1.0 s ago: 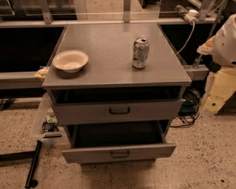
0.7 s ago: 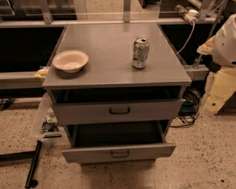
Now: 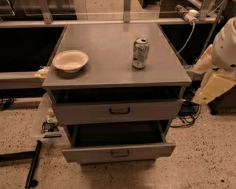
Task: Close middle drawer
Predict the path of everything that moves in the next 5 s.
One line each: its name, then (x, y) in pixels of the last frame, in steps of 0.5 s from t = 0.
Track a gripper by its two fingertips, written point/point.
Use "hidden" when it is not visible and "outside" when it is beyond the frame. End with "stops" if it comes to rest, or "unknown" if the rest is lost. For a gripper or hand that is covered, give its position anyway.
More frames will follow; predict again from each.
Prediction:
robot gripper: (192, 70)/(194, 101) (196, 100)/(198, 112) (191, 134)/(193, 140) (188, 147)/(190, 152) (185, 159)/(187, 165) (171, 175)/(172, 180) (164, 180)/(165, 184) (161, 181)/(162, 185) (156, 180)/(157, 183) (156, 179)/(157, 183) (154, 173)/(155, 177)

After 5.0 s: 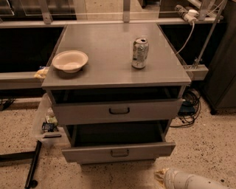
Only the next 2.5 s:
gray drawer with black handle: (118, 142) (118, 142) (118, 142) (118, 141) (118, 135) (118, 130)
robot gripper: (154, 173)/(155, 177) (152, 163)/(152, 167) (149, 155)/(149, 159) (148, 149)/(148, 152) (147, 141)/(147, 145) (146, 135)/(146, 139)

